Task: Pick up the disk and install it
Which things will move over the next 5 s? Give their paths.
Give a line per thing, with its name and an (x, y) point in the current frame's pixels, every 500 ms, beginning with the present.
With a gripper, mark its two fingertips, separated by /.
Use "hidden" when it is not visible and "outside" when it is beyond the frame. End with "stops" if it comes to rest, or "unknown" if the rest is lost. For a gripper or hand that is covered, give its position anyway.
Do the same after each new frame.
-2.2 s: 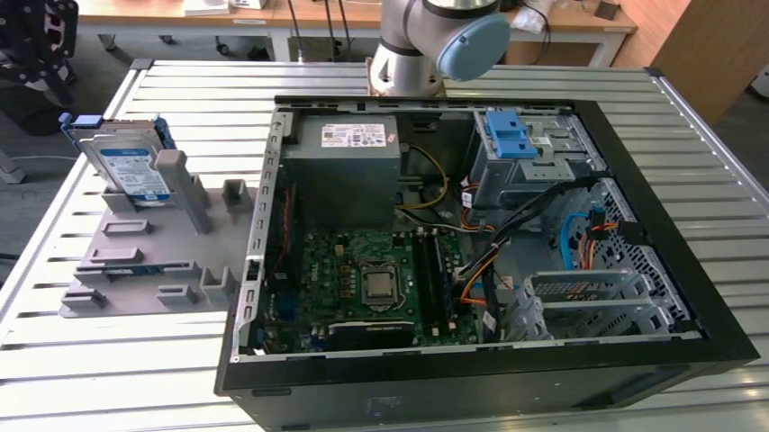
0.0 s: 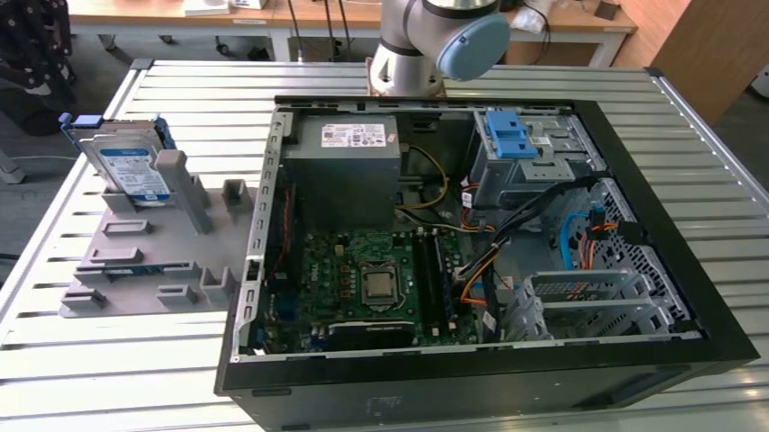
gripper: (66, 105)/(64, 107) (72, 98)/(57, 113) (76, 93)/(52, 117) (78, 92)/(52, 119) (80, 93)/(53, 119) (81, 93)/(55, 119) (82, 93)/(57, 119) (84, 95)/(58, 121) stops

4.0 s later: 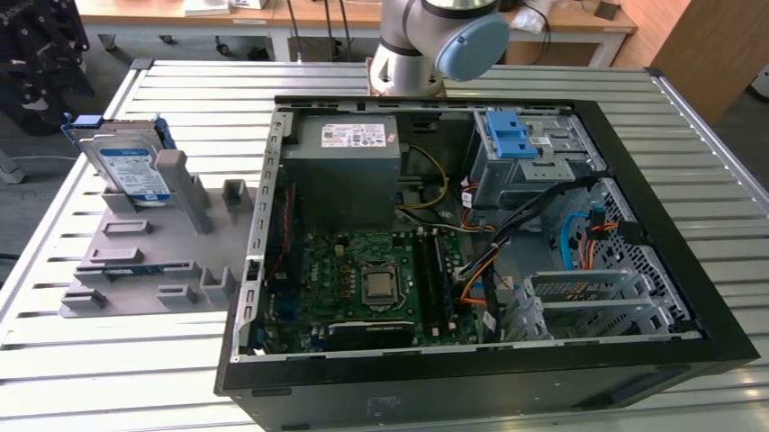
gripper: (85, 96)/(59, 122) (85, 97)/(60, 123) (86, 98)/(61, 125) (87, 100)/(62, 126) (88, 101)/(64, 127) (90, 103)/(66, 129) (92, 105)/(68, 132) (93, 108)/(70, 134) stops

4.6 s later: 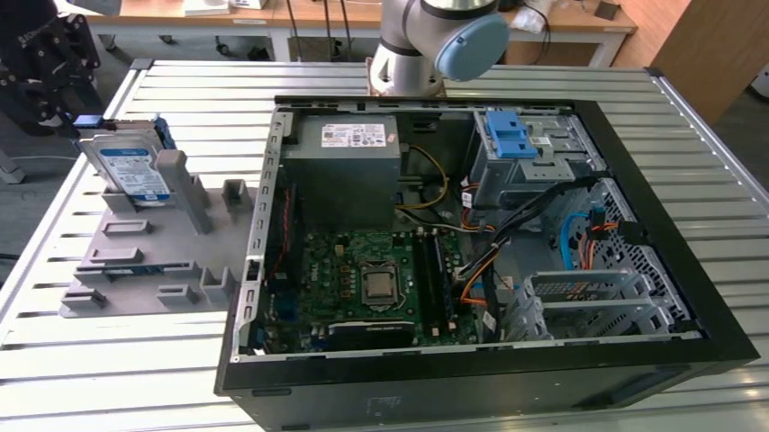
gripper: (95, 111)/(72, 137) (96, 112)/(73, 139) (97, 113)/(74, 139) (98, 115)/(75, 141) (100, 117)/(77, 143) (101, 119)/(79, 146) (101, 120)/(80, 146) (101, 121)/(81, 148) (102, 123)/(83, 150) stops

